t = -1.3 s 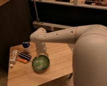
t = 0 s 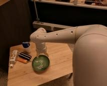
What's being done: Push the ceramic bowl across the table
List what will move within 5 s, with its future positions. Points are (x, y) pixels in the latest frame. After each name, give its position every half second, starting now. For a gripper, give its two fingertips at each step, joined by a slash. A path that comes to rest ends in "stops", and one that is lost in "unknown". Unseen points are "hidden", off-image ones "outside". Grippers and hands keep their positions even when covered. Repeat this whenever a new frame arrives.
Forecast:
green ceramic bowl: (41, 63) (41, 63) (41, 63) (41, 63) (41, 63) (41, 63) (41, 63) (42, 61) (44, 59) (45, 57) (46, 57)
robot's right gripper: (37, 56)/(48, 55) (37, 56)/(48, 55) (39, 56)/(48, 56) (40, 59)/(45, 59) (40, 59)/(41, 59) (41, 61)/(42, 61) (42, 59)/(43, 59) (43, 57)/(44, 57) (45, 54)/(46, 54) (46, 54)/(46, 54) (46, 52)/(46, 51)

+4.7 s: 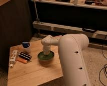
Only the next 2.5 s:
green ceramic bowl: (46, 57) (46, 58) (46, 58) (46, 56) (47, 54) (47, 52)
robot's right gripper: (45, 54)/(46, 54) (46, 51)/(46, 51) (46, 52)/(47, 52) (46, 50)/(47, 50) (46, 48)/(47, 48) (46, 46)/(47, 46)

